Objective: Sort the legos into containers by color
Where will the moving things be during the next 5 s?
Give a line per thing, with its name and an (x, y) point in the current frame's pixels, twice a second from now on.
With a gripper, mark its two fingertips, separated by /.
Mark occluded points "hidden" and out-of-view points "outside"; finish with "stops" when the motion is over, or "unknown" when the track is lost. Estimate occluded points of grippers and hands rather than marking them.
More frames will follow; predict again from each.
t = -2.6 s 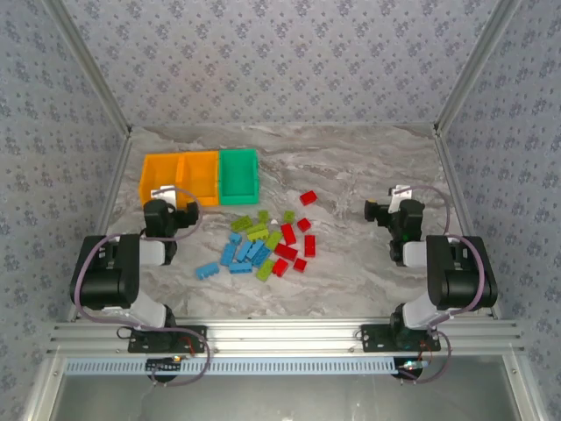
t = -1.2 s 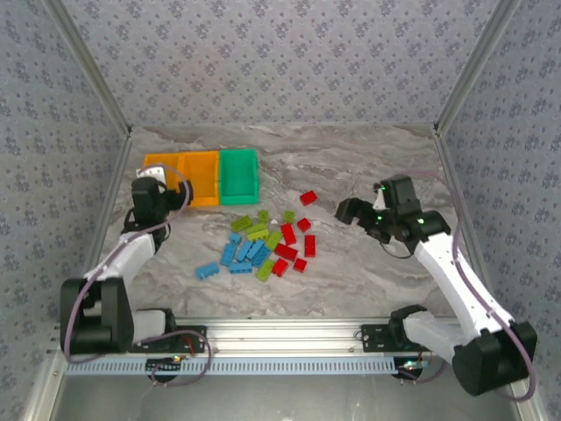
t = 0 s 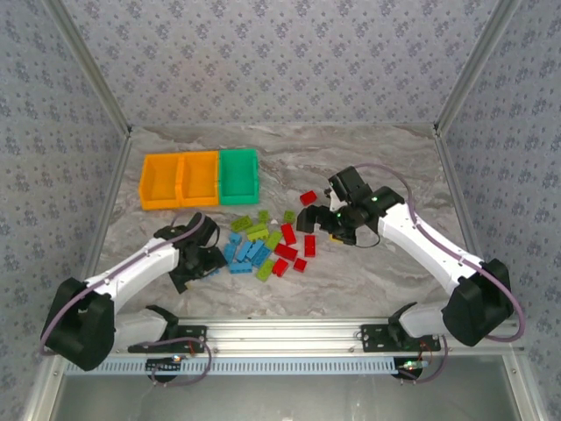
long blue brick: (207, 270) (207, 272) hidden hidden (160, 178) hidden (160, 178) stops
small red brick: (308, 197) (308, 197) (308, 197) (308, 197) (308, 197) (307, 198) hidden hidden hidden hidden (245, 172)
robot's left gripper: (190, 284)/(218, 267) (196, 276)/(213, 267) (156, 187)/(171, 174) (155, 178)/(172, 166) (153, 159)/(174, 146) (198, 205)/(226, 206) (196, 215)/(227, 218) (191, 213)/(222, 214) (186, 214)/(218, 215) (197, 220)/(228, 222) (215, 224)/(244, 228)
robot's right gripper: (301, 229)/(329, 238) (303, 231)/(332, 241) (303, 226)/(331, 236) (305, 223)/(334, 233) (305, 201)/(334, 211) (297, 188)/(323, 199) (306, 202)/(315, 206) (262, 179)/(272, 180) (227, 175)/(241, 174) (235, 175)/(255, 170) (285, 195)/(313, 180)

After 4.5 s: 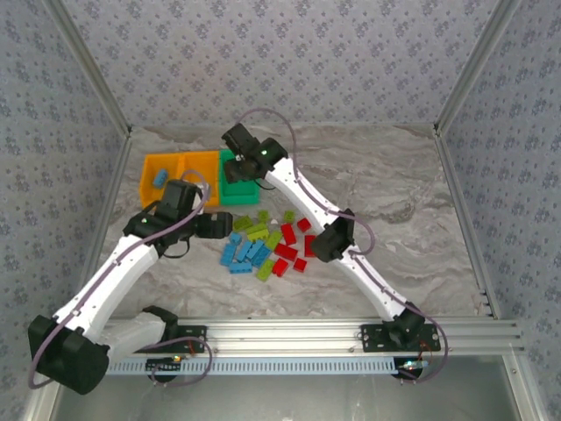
long green brick: (241, 224) hidden hidden hidden hidden (201, 180) hidden hidden (201, 180) stops
robot's left gripper: (196, 220)/(227, 221) (214, 224)/(244, 227) (229, 216)/(253, 224) (234, 220)/(245, 223) (220, 196)/(229, 197) (195, 167)/(205, 166) (195, 160)/(210, 158) (205, 198)/(225, 214) (225, 223)/(242, 248) (214, 216)/(238, 241) (191, 209)/(222, 225)
robot's right gripper: (233, 173)/(252, 169) (283, 193)/(312, 178) (296, 214)/(326, 201) (290, 210)/(321, 200) (290, 205)/(320, 196) (281, 204)/(313, 198) (286, 200)/(317, 198) (292, 219)/(311, 217) (300, 228)/(316, 226) (299, 216)/(308, 214) (239, 173)/(247, 170)

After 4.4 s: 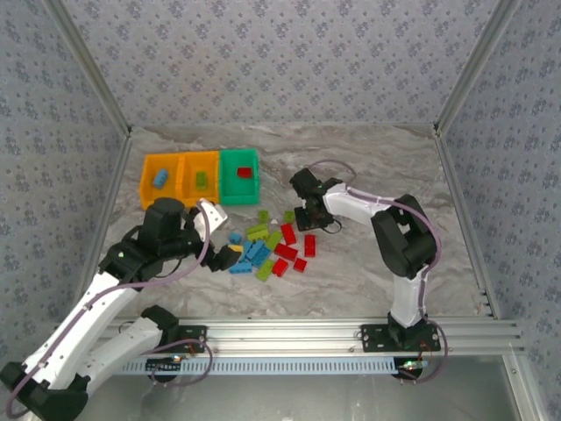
small blue brick: (235, 238) (235, 238) (235, 238) (235, 238) (235, 238) hidden hidden hidden (169, 195) hidden hidden
robot's left gripper: (220, 220)/(241, 247) (192, 207)/(223, 224) (190, 208)/(221, 224) (195, 212)/(226, 217) (222, 230)/(242, 232) (228, 236)/(238, 237) (168, 183)/(178, 180) (152, 180)/(163, 174) (154, 167)/(168, 160) (180, 193)/(213, 204) (201, 212)/(227, 229)
robot's right gripper: (304, 226)/(313, 224) (250, 179)/(259, 177) (238, 182)/(251, 177) (265, 185)/(281, 179) (284, 214)/(308, 207) (286, 211)/(311, 205) (285, 212)/(310, 206) (298, 220)/(324, 214) (304, 220)/(330, 219) (298, 238)/(318, 238) (305, 235)/(316, 235)

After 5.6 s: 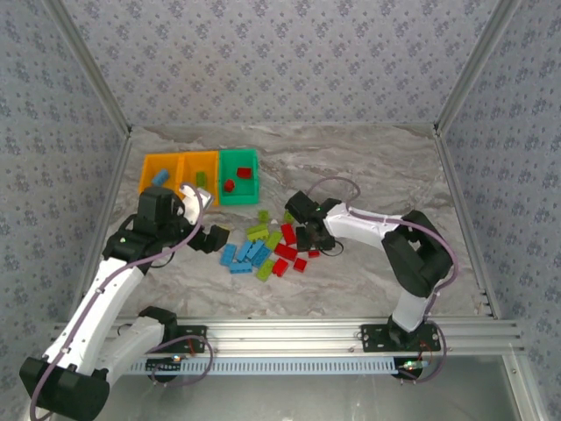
long red brick: (313, 246) (280, 213) (242, 174) hidden (245, 184) stops
long blue brick: (228, 254) (228, 254) (228, 254) (228, 254) (228, 254) (228, 254) (227, 254) (218, 246) (192, 221) (166, 197) (160, 192)
robot's left gripper: (200, 213)/(226, 230) (198, 211)/(225, 228) (188, 212)/(217, 228) (188, 212)/(217, 227) (202, 241)/(224, 241) (215, 252)/(232, 250) (221, 255)/(236, 254) (209, 228)/(217, 227) (162, 173)/(169, 168) (154, 173)/(166, 165) (204, 171)/(219, 172)
robot's right gripper: (305, 246)/(319, 245) (284, 213)/(293, 212) (239, 175)/(247, 172) (234, 174)/(249, 168) (257, 188)/(287, 176) (268, 216)/(297, 205) (270, 219)/(299, 208) (262, 227)/(289, 216) (275, 235)/(301, 225) (286, 231)/(314, 224) (285, 219)/(314, 219)

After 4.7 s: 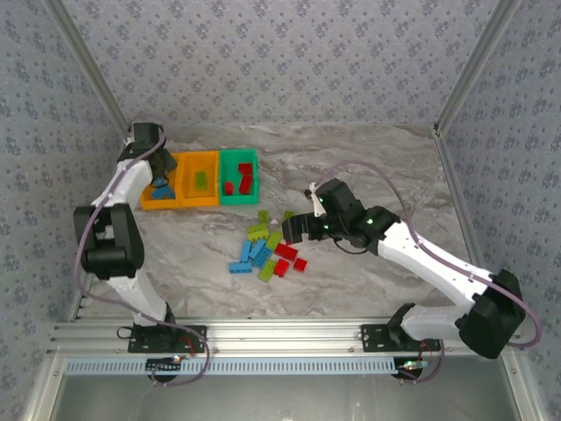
small green brick: (288, 217) hidden hidden hidden hidden (202, 193) stops
long blue brick: (245, 251) (245, 251) (245, 251) (245, 251) (245, 251) (245, 251) (245, 251) (245, 251) (242, 247) (232, 237) (196, 211)
robot's left gripper: (155, 171)/(167, 163) (211, 188)/(226, 192) (214, 226)/(233, 241) (189, 215)/(213, 228) (170, 211)/(197, 219) (173, 212)/(199, 221) (187, 218)/(215, 223) (231, 248)/(246, 249) (238, 246)/(251, 247) (240, 245)/(246, 246) (180, 187)/(187, 186)
robot's right gripper: (286, 229)/(315, 224) (280, 215)/(308, 216) (288, 216)/(300, 217) (244, 199)/(252, 197) (208, 188)/(215, 183) (203, 179)/(215, 171) (248, 202)/(265, 191) (290, 222)/(318, 215) (290, 222)/(319, 217) (279, 228)/(306, 222) (275, 236)/(303, 228)

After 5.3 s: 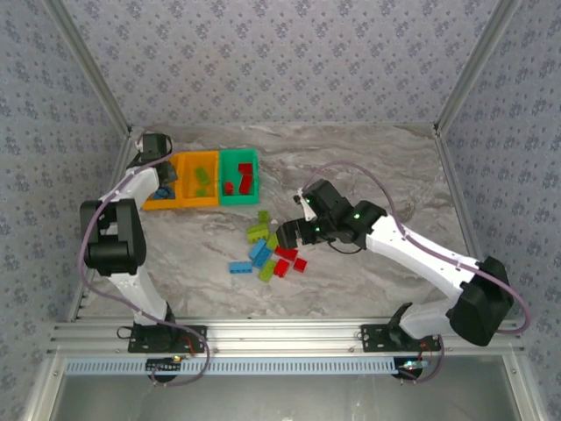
long red brick: hidden hidden (288, 233) (295, 232) hidden hidden (239, 187) stops
robot's left gripper: (152, 177)/(162, 174) (160, 165)/(172, 161) (213, 209)/(228, 219) (221, 224)/(239, 243) (198, 210)/(227, 228) (196, 211)/(225, 227) (196, 216)/(226, 227) (233, 237)/(261, 235) (240, 238)/(269, 234) (242, 236)/(260, 234) (201, 189)/(220, 184)
robot's right gripper: (282, 238)/(311, 230) (286, 230)/(316, 225) (281, 227)/(300, 225) (290, 224)/(299, 224) (242, 173)/(250, 172) (223, 166)/(236, 163) (243, 176)/(261, 171) (276, 225)/(302, 217) (294, 225)/(323, 220) stops

